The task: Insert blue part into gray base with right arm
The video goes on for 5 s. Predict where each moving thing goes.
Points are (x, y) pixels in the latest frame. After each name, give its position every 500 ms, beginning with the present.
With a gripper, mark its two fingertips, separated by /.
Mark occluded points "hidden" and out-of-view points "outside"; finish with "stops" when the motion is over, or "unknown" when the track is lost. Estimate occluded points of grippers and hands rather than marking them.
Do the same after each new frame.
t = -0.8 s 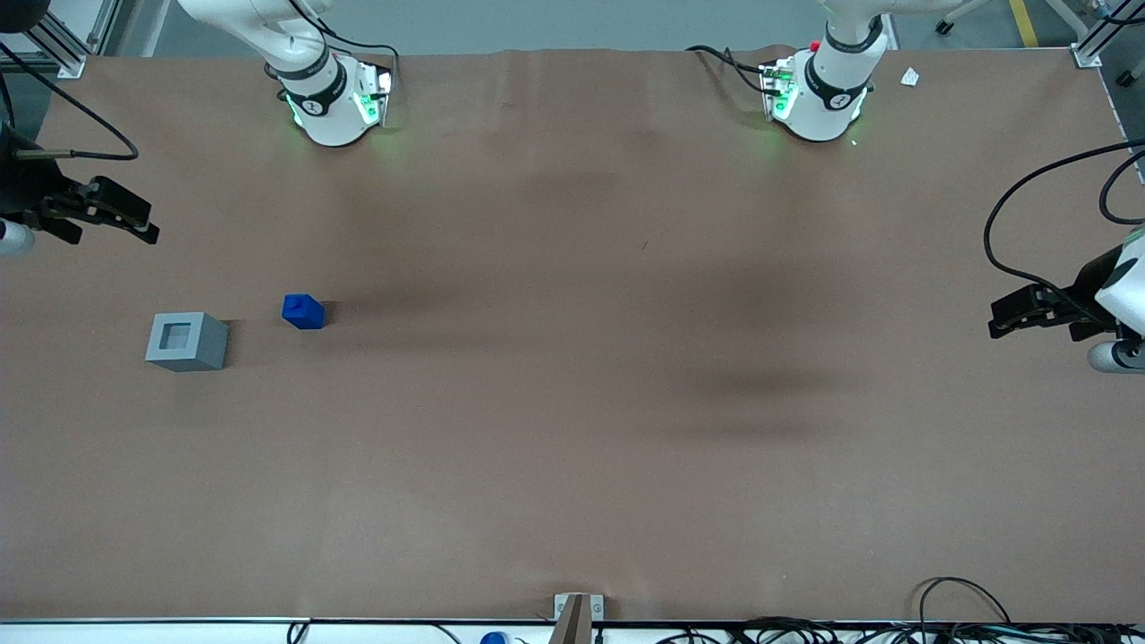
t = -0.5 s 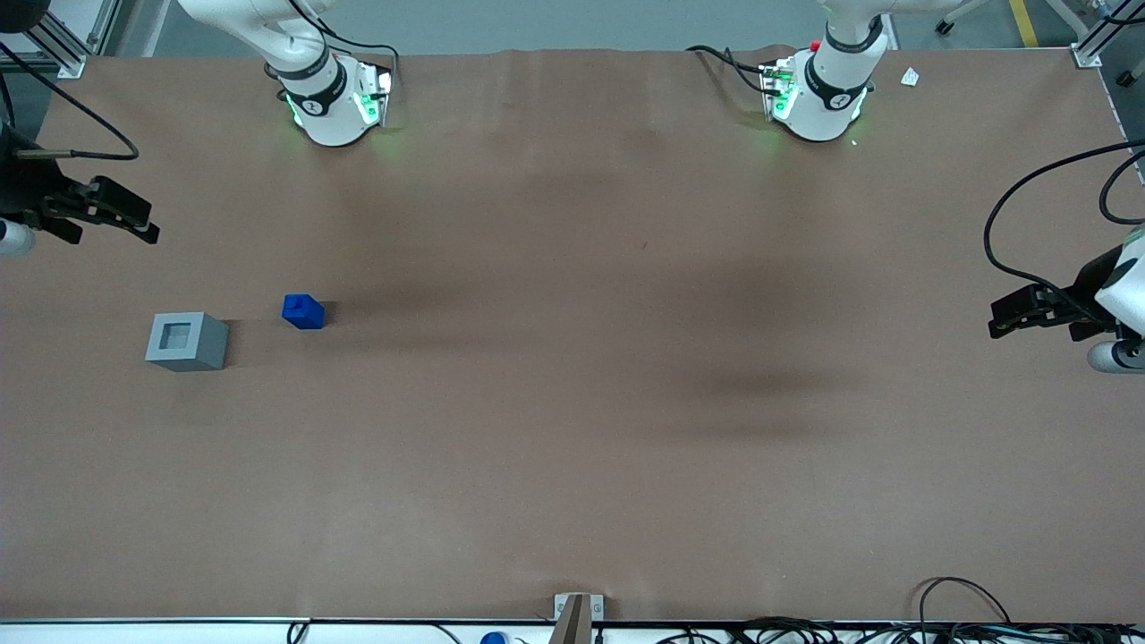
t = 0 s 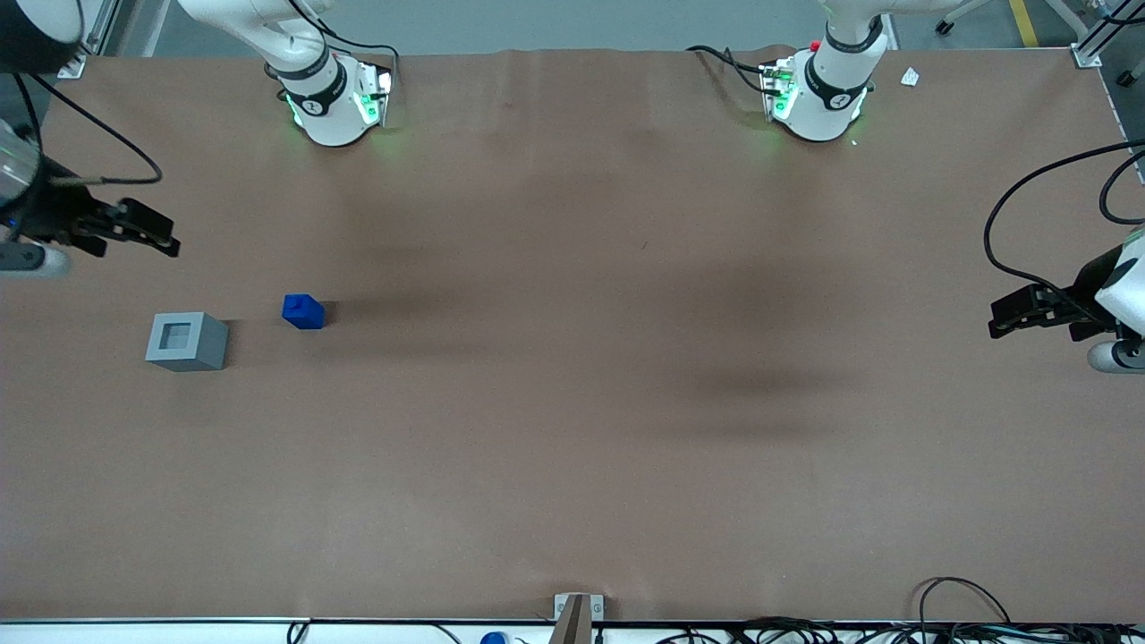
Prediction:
blue part: (304, 311) (304, 311) (304, 311) (304, 311) (304, 311) (304, 311) (303, 312) (300, 314) (260, 319) (204, 323) (168, 322)
gripper: (107, 250)/(174, 250) (174, 267)/(231, 267) (217, 269)/(268, 270) (244, 276)/(291, 277) (260, 290)/(305, 291) (276, 299)/(317, 300) (285, 303)/(318, 304) (289, 304)/(313, 305) (254, 307)/(278, 310) (181, 313)/(208, 315) (142, 309)/(169, 309)

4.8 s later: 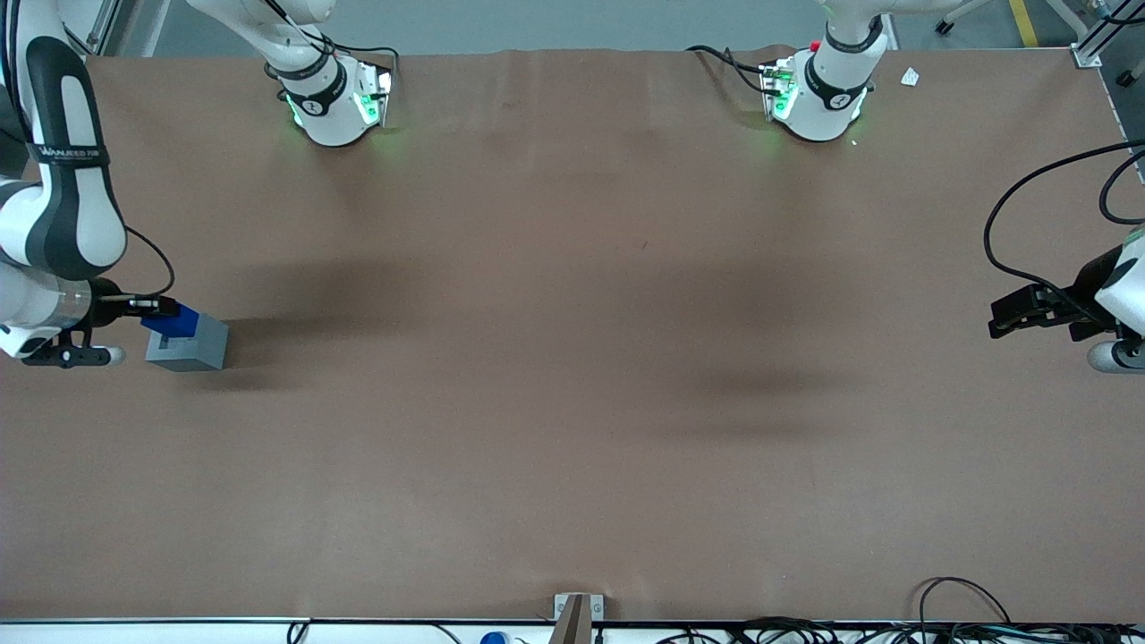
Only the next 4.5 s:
gripper: (150, 310)/(177, 310) (131, 315)/(158, 314) (136, 319)/(164, 318) (141, 321)/(168, 320) (148, 321)/(174, 321) (116, 325)/(167, 324) (55, 333)/(114, 330) (48, 310)/(113, 308) (36, 278)/(107, 274) (49, 256)/(122, 253)

